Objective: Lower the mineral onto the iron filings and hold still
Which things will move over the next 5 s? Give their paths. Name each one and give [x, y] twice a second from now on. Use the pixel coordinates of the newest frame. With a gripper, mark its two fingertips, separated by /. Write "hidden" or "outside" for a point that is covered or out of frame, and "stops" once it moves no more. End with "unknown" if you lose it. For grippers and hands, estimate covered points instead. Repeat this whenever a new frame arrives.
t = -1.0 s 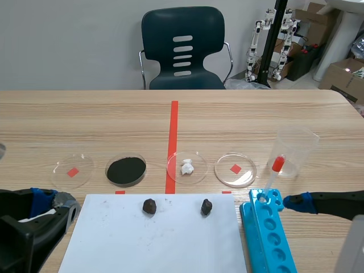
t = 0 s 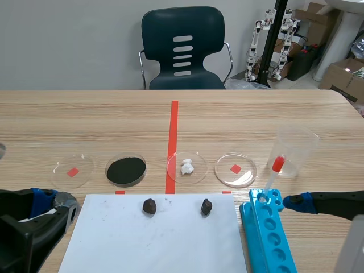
grey mineral rock: [64, 202] [75, 194] hidden hidden [130, 158] [127, 168] [127, 169] [127, 169] [116, 157] [101, 142] [90, 138]
robot's left gripper: [58, 200]/[68, 205] [60, 190]/[69, 194] [101, 180]/[108, 182] [127, 155]/[134, 155] [130, 157]/[137, 156] [124, 165]/[130, 165] [123, 167]/[130, 166] [123, 167]/[130, 166] [124, 163]/[131, 163] [106, 133]/[114, 132] [82, 130]/[91, 130]

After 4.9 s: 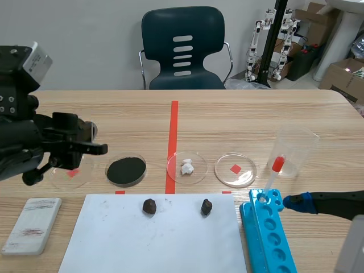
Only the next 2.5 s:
grey mineral rock: [89, 130] [93, 170] [94, 186] [93, 186] [93, 186] [94, 181]
robot's left gripper: [81, 128]/[90, 129] [87, 167]/[96, 170] [88, 185]/[97, 190] [88, 185]/[97, 190] [88, 185]/[97, 190] [88, 180]/[98, 185]

